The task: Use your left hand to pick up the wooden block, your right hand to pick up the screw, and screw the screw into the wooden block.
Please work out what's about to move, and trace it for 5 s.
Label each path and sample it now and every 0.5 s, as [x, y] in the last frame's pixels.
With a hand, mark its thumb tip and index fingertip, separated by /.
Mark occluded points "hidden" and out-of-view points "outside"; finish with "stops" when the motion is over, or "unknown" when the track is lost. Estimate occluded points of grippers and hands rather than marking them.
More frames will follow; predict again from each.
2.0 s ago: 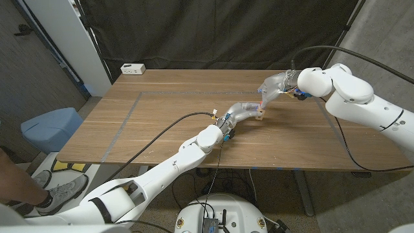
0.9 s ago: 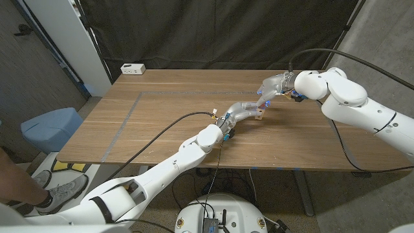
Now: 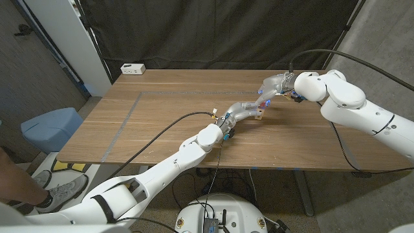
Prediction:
right robot hand: [255, 105]/[267, 103] [256, 105]/[267, 102] [258, 106]/[266, 102] [259, 107]/[266, 101] [262, 107]/[264, 100] stops

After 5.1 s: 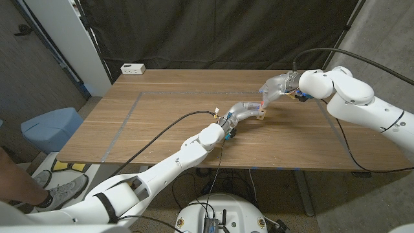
wooden block with holes: [261, 113] [261, 113] [261, 113] [261, 113] [261, 113] [261, 112] [260, 111] [259, 109] [257, 105] [256, 101] [256, 99]
red screw: [263, 105] [263, 105] [263, 105] [263, 106] [263, 106] [263, 105] [262, 103] [260, 101] [259, 97] [257, 93] [257, 92]
left robot hand: [260, 113]/[261, 106] [260, 113]/[262, 106] [261, 113]/[262, 106] [261, 113]/[262, 106] [261, 113]/[261, 106] [261, 112]/[261, 105] [259, 111]/[260, 104] [256, 109]/[258, 102] [256, 106]/[257, 99] [255, 103]/[256, 96] [255, 102]/[255, 95]
right robot hand: [264, 107]/[265, 102] [262, 107]/[266, 103] [261, 106]/[268, 104] [258, 105]/[268, 105] [255, 105]/[268, 105] [254, 103]/[269, 104] [257, 97]/[271, 99] [259, 92]/[272, 94] [261, 87]/[271, 89] [262, 82]/[270, 84] [265, 77]/[270, 81]

